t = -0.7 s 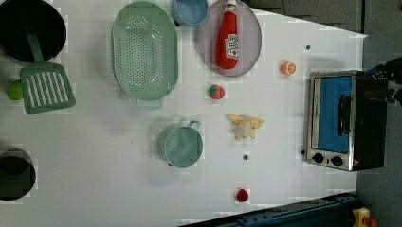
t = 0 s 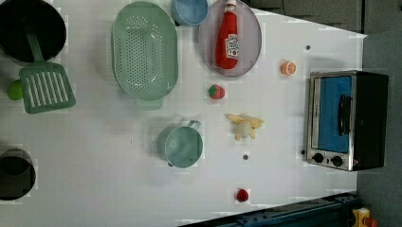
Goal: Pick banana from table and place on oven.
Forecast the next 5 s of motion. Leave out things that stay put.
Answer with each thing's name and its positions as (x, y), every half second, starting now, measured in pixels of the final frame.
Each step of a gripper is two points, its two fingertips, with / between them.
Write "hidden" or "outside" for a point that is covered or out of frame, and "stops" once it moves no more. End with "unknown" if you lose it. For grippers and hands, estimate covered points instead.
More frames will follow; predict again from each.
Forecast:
plush peeled banana: (245, 125) (245, 125) (245, 125) (245, 125) (245, 125) (245, 121) (255, 112) (317, 109) (378, 106) (389, 120) (385, 120)
robot gripper: outside outside (295, 114)/(312, 138) (262, 115)/(278, 135) (240, 124)/(255, 140) (238, 123)/(247, 130) (247, 114)/(257, 120) (308, 112)/(320, 121) (374, 107)/(384, 118) (386, 121)/(396, 130) (381, 122)/(391, 130)

